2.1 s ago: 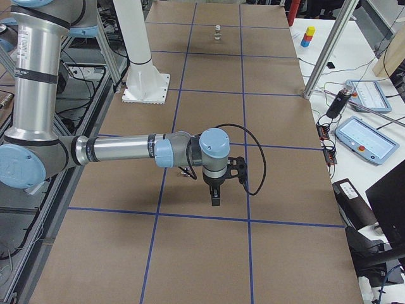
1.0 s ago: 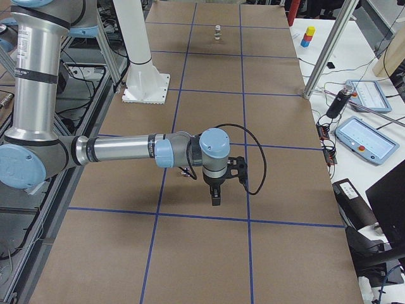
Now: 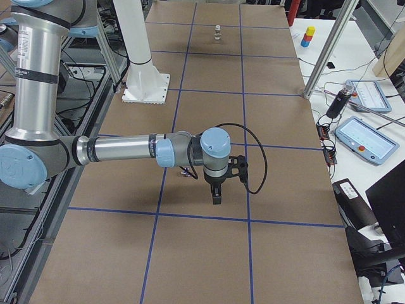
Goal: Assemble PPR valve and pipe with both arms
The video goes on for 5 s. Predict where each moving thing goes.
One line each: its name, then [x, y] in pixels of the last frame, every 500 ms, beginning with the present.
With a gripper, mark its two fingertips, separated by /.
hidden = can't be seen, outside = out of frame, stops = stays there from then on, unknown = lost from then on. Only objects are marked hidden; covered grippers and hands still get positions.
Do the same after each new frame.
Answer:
robot's left gripper: outside/[221, 3] [222, 7]/[222, 12] [221, 20]/[221, 25] [218, 26]/[218, 31] [214, 29]/[214, 34] [214, 30]/[214, 34] [214, 29]/[214, 34] [214, 29]/[214, 34] [215, 29]/[215, 33] stops

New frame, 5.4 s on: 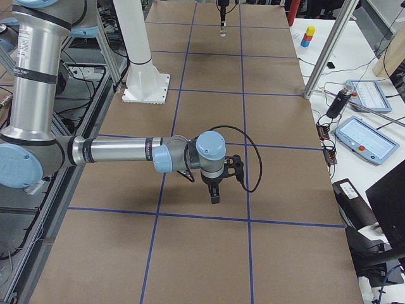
white PPR valve: [223, 29] [219, 50] [216, 69] [214, 74] [213, 80] [212, 85] stops
robot's left gripper: [220, 27]/[220, 29] [217, 46]/[217, 49] [213, 66]/[214, 69] [212, 75]/[213, 79] [211, 80]/[212, 83] [210, 81]/[211, 84] [209, 81]/[210, 85] [209, 82]/[209, 85] [209, 82]/[209, 86] [209, 80]/[210, 87] [210, 71]/[211, 79]
robot's right gripper: [211, 178]/[215, 199] [211, 178]/[214, 199] [210, 180]/[213, 200] [210, 180]/[213, 201] [210, 180]/[213, 201] [210, 181]/[213, 201] [209, 181]/[212, 202] [209, 181]/[212, 202] [209, 181]/[212, 202] [210, 180]/[213, 201] [211, 169]/[214, 190]

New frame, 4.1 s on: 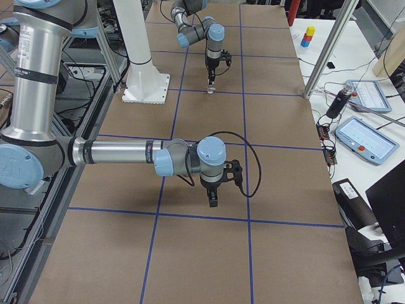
small metal pipe fitting: [185, 173] [185, 173] [185, 173] [185, 173] [185, 173] [185, 173] [185, 173] [185, 173] [185, 173] [186, 172] [193, 161]
robot's left gripper: [209, 82]/[209, 86] [210, 78]/[211, 87] [210, 67]/[211, 75] [209, 52]/[209, 59] [208, 39]/[207, 46] [208, 36]/[207, 43] stops
robot's right gripper: [209, 181]/[212, 202] [210, 179]/[213, 200] [211, 166]/[213, 186] [204, 159]/[206, 177] [198, 156]/[199, 174] [192, 154]/[192, 170] [188, 158]/[188, 174] [187, 161]/[187, 176] [187, 163]/[187, 177] [187, 169]/[187, 174] [190, 161]/[190, 166]

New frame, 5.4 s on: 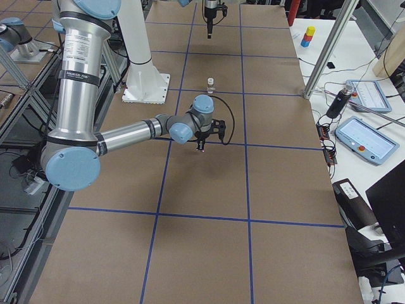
small metal pipe fitting: [200, 149] [209, 113] [216, 80] [214, 79] [212, 77] [209, 76] stops
robot's left gripper: [207, 34]/[208, 41] [208, 35]/[209, 43] [212, 32]/[213, 40] stops
robot's right gripper: [201, 144]/[201, 149] [216, 103]/[215, 107] [219, 76]/[218, 79] [218, 72]/[217, 75] [214, 72]/[213, 76] [212, 73]/[210, 76] stops

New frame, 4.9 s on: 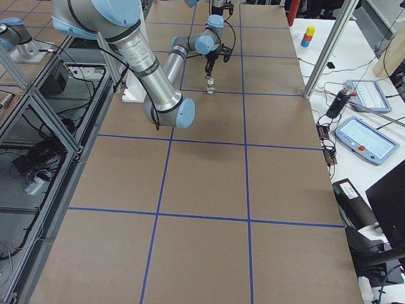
robot's left gripper: [214, 30]/[214, 38] [214, 31]/[214, 38] [214, 31]/[214, 38] [214, 31]/[214, 38] [214, 31]/[214, 38] [214, 31]/[214, 38] [214, 30]/[214, 38] [216, 25]/[215, 32] [223, 9]/[221, 15] outside/[225, 1] outside
robot's right gripper: [210, 74]/[208, 77] [210, 75]/[208, 77] [210, 76]/[209, 78] [210, 76]/[209, 79] [210, 76]/[209, 79] [211, 76]/[209, 80] [212, 71]/[208, 80] [217, 72]/[213, 84] [224, 101]/[222, 115] [233, 149]/[234, 168] [228, 169]/[228, 189]

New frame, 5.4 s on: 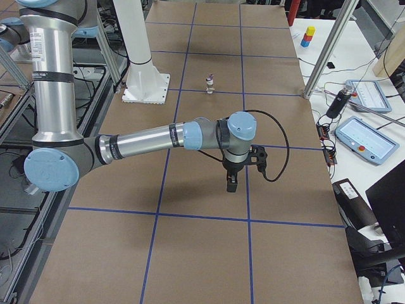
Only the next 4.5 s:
robot's right gripper: [229, 169]/[230, 190] [229, 169]/[230, 190] [227, 171]/[228, 191] [226, 172]/[227, 193] [226, 173]/[227, 193] [224, 175]/[225, 196] stops

